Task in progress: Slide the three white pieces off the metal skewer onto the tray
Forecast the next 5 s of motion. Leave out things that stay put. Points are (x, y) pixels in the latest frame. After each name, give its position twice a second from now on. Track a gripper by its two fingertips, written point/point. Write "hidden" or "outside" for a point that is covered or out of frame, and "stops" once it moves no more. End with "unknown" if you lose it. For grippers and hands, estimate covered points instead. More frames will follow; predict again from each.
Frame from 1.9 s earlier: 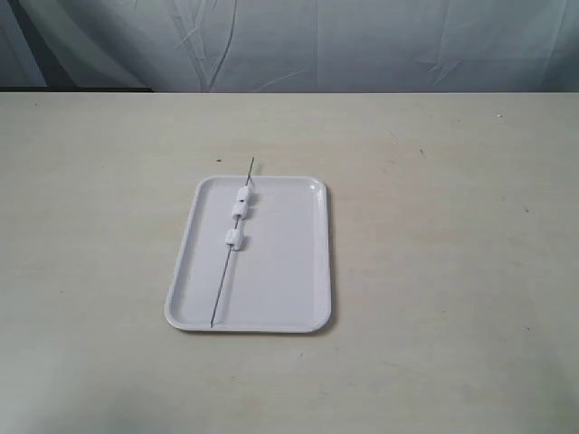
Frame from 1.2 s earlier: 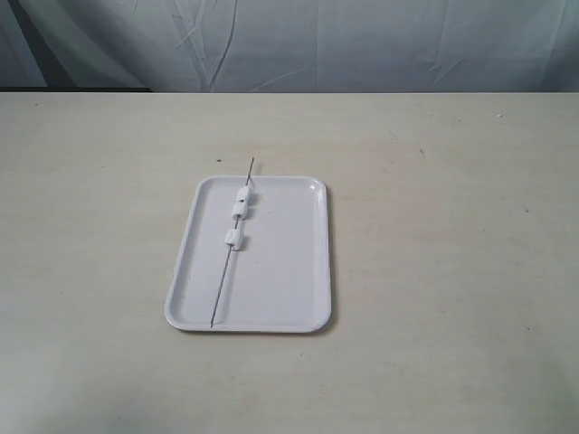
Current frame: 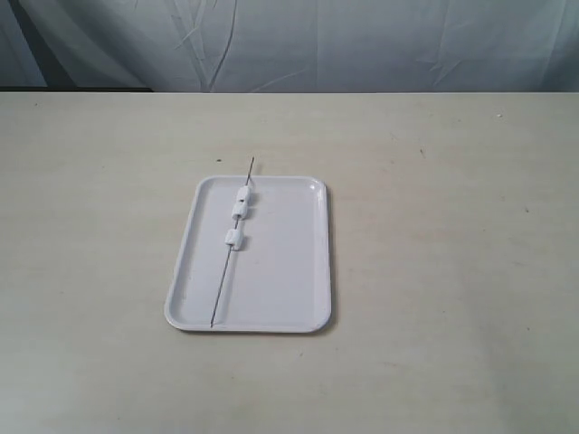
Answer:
white piece: (243, 193) (243, 193) (243, 193) (243, 193) (243, 193) (243, 193) hidden hidden hidden hidden (209, 185)
white piece: (240, 211) (240, 211) (240, 211) hidden hidden (240, 211) hidden hidden hidden hidden (214, 203)
robot's left gripper: outside outside outside (113, 164)/(114, 164) (110, 177)/(110, 177) (117, 189)/(117, 189) (122, 191)/(122, 191) (123, 192)/(123, 192) (124, 192)/(124, 192) (125, 193)/(125, 193) (116, 209)/(140, 200)
robot's right gripper: outside outside outside (261, 174)/(288, 181) (204, 262)/(237, 269) (204, 277)/(237, 283) (194, 286)/(226, 288) (208, 285)/(230, 287) (217, 287)/(221, 287) (219, 287)/(220, 287) (255, 297)/(256, 297)

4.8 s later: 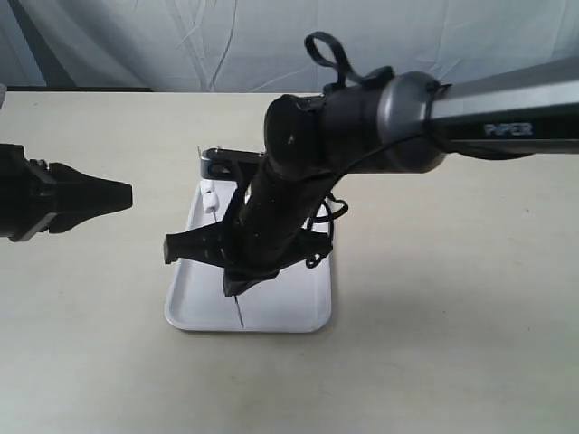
metal skewer: (221, 237) (235, 247) (249, 257) (241, 262) (238, 267) (257, 287) (266, 296) (277, 311) (297, 289) (301, 278) (306, 251)
white piece: (207, 186) (212, 183) (217, 179) (207, 182) (202, 191) (194, 185) (182, 168) (171, 172) (197, 238) (225, 270) (237, 283)
white piece: (211, 203) (218, 204) (225, 205) (215, 207) (210, 214) (228, 236) (233, 245) (247, 261) (273, 235) (280, 224) (289, 198)
white piece: hidden hidden (251, 253) (239, 255) (235, 260) (257, 284) (265, 294) (276, 310) (295, 284) (299, 273) (304, 247)
robot's left gripper: (119, 199)/(132, 197) (162, 215)/(174, 191) (211, 209)/(215, 180) (209, 202)/(214, 172) (211, 193)/(212, 182) (204, 174)/(204, 168) (186, 155)/(186, 150) (152, 112)/(152, 107) (204, 227)/(207, 225) (222, 263)/(235, 258) (257, 232)/(268, 213)
robot's right gripper: (227, 285)/(229, 285) (285, 328)/(286, 328) (278, 330)/(279, 330) (267, 338)/(268, 338) (267, 344)/(268, 344) (303, 384)/(305, 383) (312, 390)/(314, 389) outside (326, 364)/(328, 364) (328, 363)/(329, 363) (322, 324)/(324, 324)

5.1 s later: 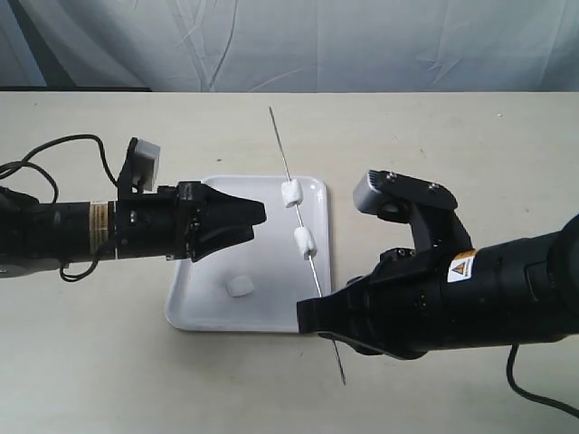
metal skewer: (307, 246) (307, 257) (295, 267) (279, 266) (277, 279) (275, 293) (279, 294) (290, 275) (296, 260) (301, 245) (307, 231)
white piece: (291, 193) (293, 203) (277, 212) (261, 212) (238, 193) (216, 175) (202, 164) hidden hidden hidden (240, 259)
white piece: (305, 242) (305, 251) (292, 261) (277, 260) (275, 276) (274, 291) (278, 292) (289, 272) (295, 259) (301, 246) (307, 233)
robot's left gripper: (255, 232)/(266, 213) (259, 207)/(268, 187) (265, 212)/(274, 192) (265, 213)/(275, 194) (268, 211)/(272, 203) (245, 184)/(247, 177) (179, 143)/(180, 134) (203, 232)/(209, 228) (224, 256)/(243, 247) (266, 233)/(275, 220) (282, 238)/(292, 225)
robot's right gripper: (322, 321)/(323, 321) (319, 327)/(320, 327) (312, 339)/(313, 339) (298, 341)/(299, 340) (296, 338)/(297, 337) (299, 364)/(300, 364) (320, 411)/(322, 411) (312, 351)/(313, 351) (311, 344)/(312, 344) (311, 305)/(312, 305) (313, 305)/(314, 305)

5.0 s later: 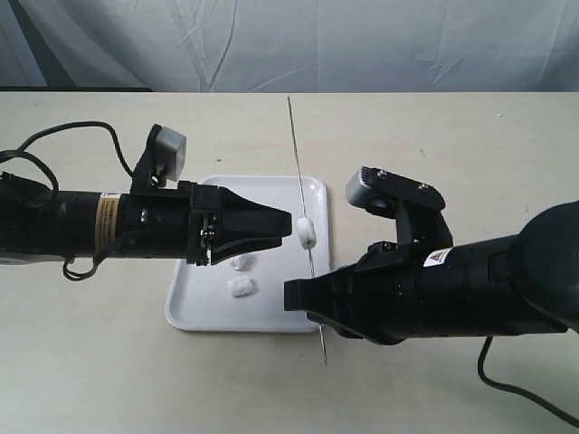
metal skewer: (307, 231) (289, 224) (277, 222) (273, 229) (276, 266) (281, 306) (270, 293) (258, 279) (252, 270) stops
white piece: (307, 233) (288, 228) (275, 224) (266, 215) (224, 188) (184, 183) (196, 224) (208, 265) (215, 289) stops
robot's left gripper: (282, 238)/(292, 225) (282, 238)/(292, 224) (282, 228)/(291, 213) (285, 220)/(289, 214) (224, 170)/(226, 162) (189, 175)/(193, 170) (204, 243)/(217, 241) (202, 256)/(222, 254) (195, 225)/(216, 224) (108, 69)/(126, 75) outside
robot's right gripper: (313, 305)/(314, 305) (294, 297)/(296, 297) (286, 296)/(287, 296) (287, 296)/(288, 296) (313, 371)/(315, 371) (318, 373)/(319, 373) (269, 313)/(270, 313) (263, 320)/(265, 320) (240, 309)/(273, 305) (249, 79)/(286, 55) outside

